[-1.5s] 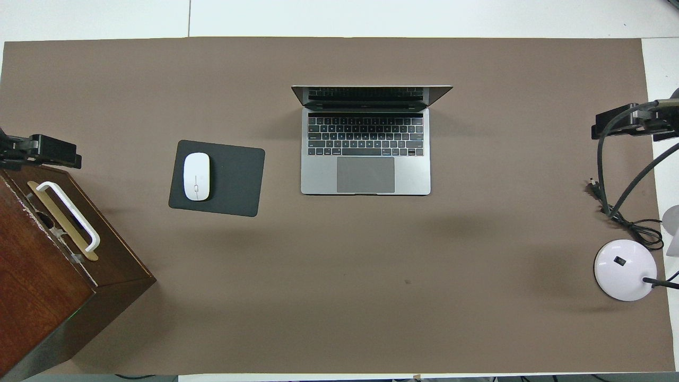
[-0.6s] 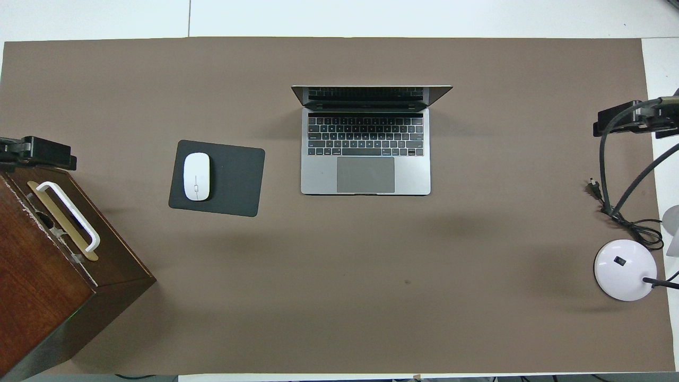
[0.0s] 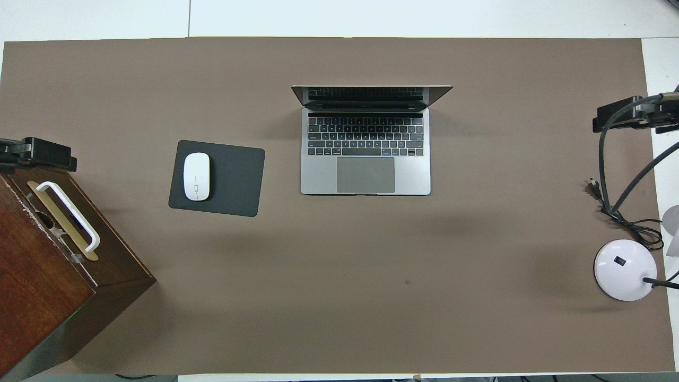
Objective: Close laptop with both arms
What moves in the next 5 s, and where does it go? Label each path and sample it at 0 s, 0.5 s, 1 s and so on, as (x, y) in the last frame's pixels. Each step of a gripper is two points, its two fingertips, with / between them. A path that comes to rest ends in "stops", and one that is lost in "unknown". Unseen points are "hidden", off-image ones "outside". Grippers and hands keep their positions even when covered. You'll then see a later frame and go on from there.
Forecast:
robot's left gripper: (69, 163)/(11, 166) (65, 163)/(7, 166) (45, 156)/(31, 157) (41, 156)/(41, 156) (93, 154)/(92, 154) (176, 163)/(175, 162) (251, 191)/(251, 191) (281, 188)/(280, 188) (294, 184)/(294, 184) (310, 186)/(309, 185) (311, 184)/(311, 184)
robot's right gripper: (657, 126)/(597, 125) (652, 127)/(593, 126) (654, 128)/(595, 126) (609, 92)/(575, 91) (521, 60)/(521, 60) (446, 64)/(445, 64) (436, 48)/(435, 48) (426, 50)/(426, 50) (400, 56)/(399, 56) (402, 43)/(402, 43) (399, 38)/(398, 38)

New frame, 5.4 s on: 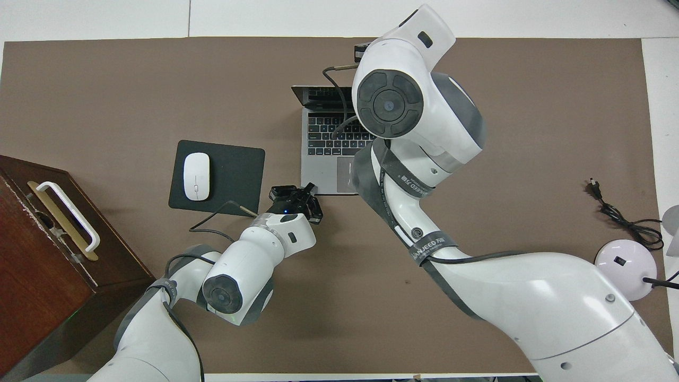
robot's right gripper: (394, 43)/(393, 43) (392, 61)/(391, 61) (389, 88)/(388, 88) (395, 94)/(395, 94) (399, 102)/(398, 102) (399, 120)/(398, 120) (395, 129)/(394, 129) (385, 145)/(385, 145) (381, 158)/(380, 158) (379, 162)/(379, 162) (374, 167)/(374, 167)

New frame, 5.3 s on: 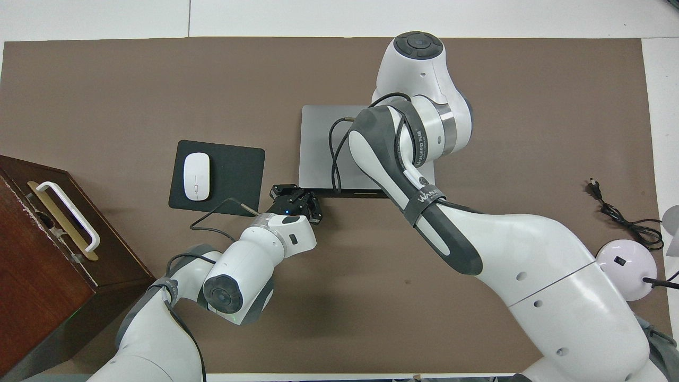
robot's left gripper: (311, 184)/(311, 183) (311, 184)/(311, 183) (311, 183)/(311, 183) (307, 179)/(307, 178) (286, 175)/(286, 175) (260, 174)/(260, 174) (211, 154)/(201, 152) (166, 152)/(121, 144) (107, 155)/(55, 149) (70, 171)/(15, 166) (55, 176)/outside
robot's right gripper: (374, 168)/(374, 168) (374, 167)/(374, 167) (378, 162)/(378, 162) (440, 119)/(439, 119) (584, 83)/(533, 98) outside/(602, 93) outside/(622, 128) outside/(619, 154) stops

